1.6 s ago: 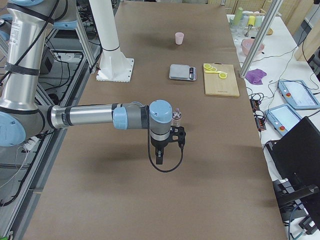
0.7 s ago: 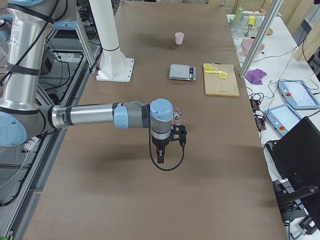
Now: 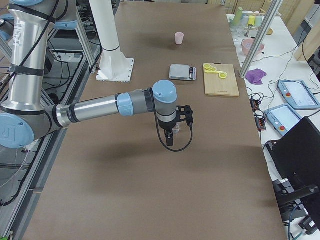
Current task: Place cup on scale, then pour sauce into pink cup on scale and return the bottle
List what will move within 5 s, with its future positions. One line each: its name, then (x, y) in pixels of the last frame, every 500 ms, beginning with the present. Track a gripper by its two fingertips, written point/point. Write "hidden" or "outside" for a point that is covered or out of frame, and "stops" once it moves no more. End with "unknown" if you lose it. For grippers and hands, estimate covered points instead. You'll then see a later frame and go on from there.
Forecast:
left gripper: (170, 145)/(169, 130) (173, 143)/(171, 128) (177, 138)/(175, 124) (178, 133)/(176, 119) (177, 128)/(175, 115) (176, 132)/(173, 118) (175, 140)/(169, 125) (173, 146)/(166, 131) (172, 149)/(164, 133) stops
right gripper: outside outside outside outside (185, 19)/(185, 16) (185, 22)/(185, 19) (185, 26)/(185, 23) (183, 30)/(183, 27) (181, 33)/(181, 30) stops

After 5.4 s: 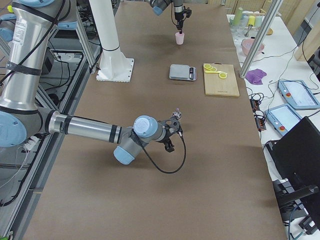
pink cup: (179, 38) (183, 39) (183, 47) (183, 55) (182, 62) (182, 65) stops
right gripper: (181, 34)/(181, 32) (184, 35)/(184, 33) (184, 43)/(184, 41) (183, 51)/(183, 49) (183, 58)/(183, 56) (183, 60)/(183, 59) (182, 61)/(182, 59) (182, 62)/(182, 59) (185, 48)/(185, 44) (187, 37)/(187, 34) outside

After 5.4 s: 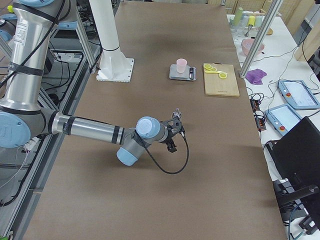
left gripper: (174, 151)/(166, 135) (172, 152)/(165, 136) (176, 149)/(167, 134) (181, 146)/(169, 131) (185, 143)/(170, 129) (186, 138)/(170, 125) (187, 133)/(170, 122) (184, 134)/(168, 123) (181, 134)/(165, 124) stops

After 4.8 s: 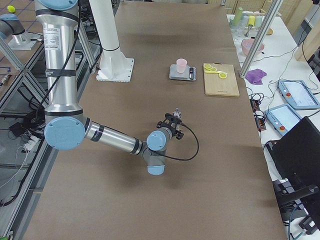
clear glass sauce bottle: (175, 124) (176, 123) (176, 123) (176, 123) (176, 123) (176, 123) (177, 121) (179, 119) (181, 116) (183, 112) (186, 108)
left gripper: (182, 134)/(165, 124) (182, 130)/(167, 122) (182, 127)/(169, 121) (182, 126)/(171, 120) (181, 125)/(171, 120) (181, 124)/(171, 120) (182, 123)/(172, 118) (184, 120)/(174, 116) (185, 118)/(176, 113) (188, 114)/(178, 109) (191, 109)/(181, 104)

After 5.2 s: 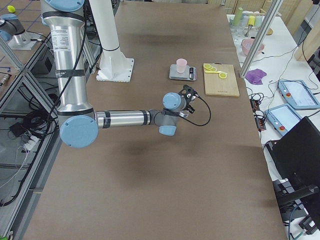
clear glass sauce bottle: (186, 106) (188, 95) (185, 87) (181, 81) (178, 76) (177, 74) (178, 74) stops
left gripper: (191, 107)/(182, 103) (193, 94)/(183, 90) (190, 87)/(181, 83) (186, 80)/(177, 76) (183, 75)/(174, 72) (182, 73)/(173, 70) (183, 71)/(174, 70) (184, 71)/(174, 70) stops

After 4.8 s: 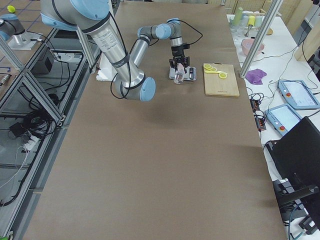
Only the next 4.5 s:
clear glass sauce bottle: (179, 73) (180, 73) (180, 72) (181, 72) (180, 71) (179, 70) (178, 69) (176, 69) stops

